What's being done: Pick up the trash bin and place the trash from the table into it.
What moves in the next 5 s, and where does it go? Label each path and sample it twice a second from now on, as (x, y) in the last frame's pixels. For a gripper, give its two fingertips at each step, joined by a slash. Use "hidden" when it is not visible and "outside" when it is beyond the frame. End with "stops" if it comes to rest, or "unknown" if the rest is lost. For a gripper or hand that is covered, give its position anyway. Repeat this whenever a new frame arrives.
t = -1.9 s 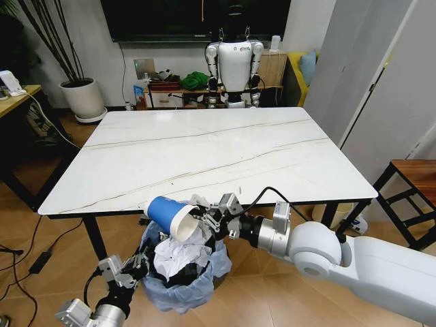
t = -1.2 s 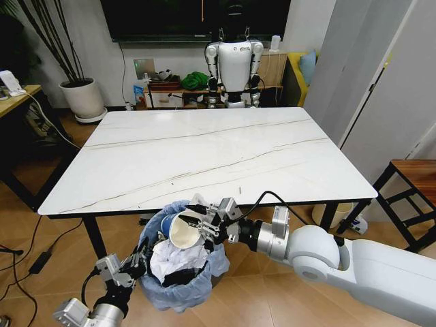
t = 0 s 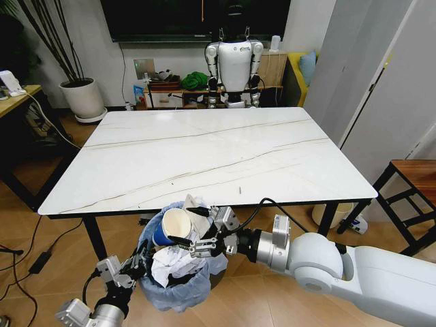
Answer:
blue paper cup: (172, 226) (172, 226) (172, 227) (172, 226) (174, 227) (173, 227) (173, 228) (173, 229) (171, 232) (167, 238) (162, 243)
trash bin with blue liner: (182, 257) (182, 256) (182, 257) (182, 255) (183, 257) (182, 257) (181, 257) (181, 258) (179, 260) (174, 263) (169, 266)
robot's left gripper: (146, 242)/(146, 242) (146, 242)/(146, 242) (146, 243)/(147, 243) (146, 243)/(147, 243) (147, 242)/(147, 242) (146, 241)/(146, 241) (146, 242)/(146, 242) (146, 242)/(146, 242) (144, 244)/(144, 244) (136, 246)/(136, 246) (132, 248)/(132, 248)
robot's right gripper: (189, 212)/(174, 236) (187, 213)/(171, 241) (184, 202)/(163, 234) (226, 143)/(204, 158) (316, 158)/(294, 162) (348, 175)/(324, 177) (370, 193)/(345, 194) (387, 204)/(360, 204) (386, 208)/(360, 207) stops

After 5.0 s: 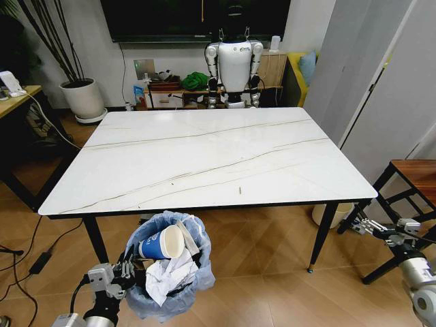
robot's left gripper: (132, 248)/(132, 248) (132, 248)/(132, 248) (132, 249)/(132, 249) (134, 250)/(134, 250) (133, 251)/(133, 251) (134, 251)/(134, 251) (133, 252)/(134, 252) (135, 254)/(135, 254) (135, 255)/(135, 255) stops

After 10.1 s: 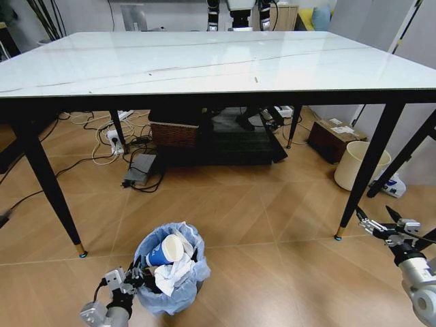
trash bin with blue liner: (171, 269) (169, 270) (169, 270) (171, 270) (174, 268) (176, 264) stops
robot's left gripper: (140, 258)/(140, 258) (139, 258)/(139, 258) (137, 259)/(137, 259) (141, 259)/(141, 259) (143, 259)/(143, 259) (139, 260)/(149, 255) (132, 260)/(154, 251) (112, 259)/(138, 250) (86, 260)/(117, 251) stops

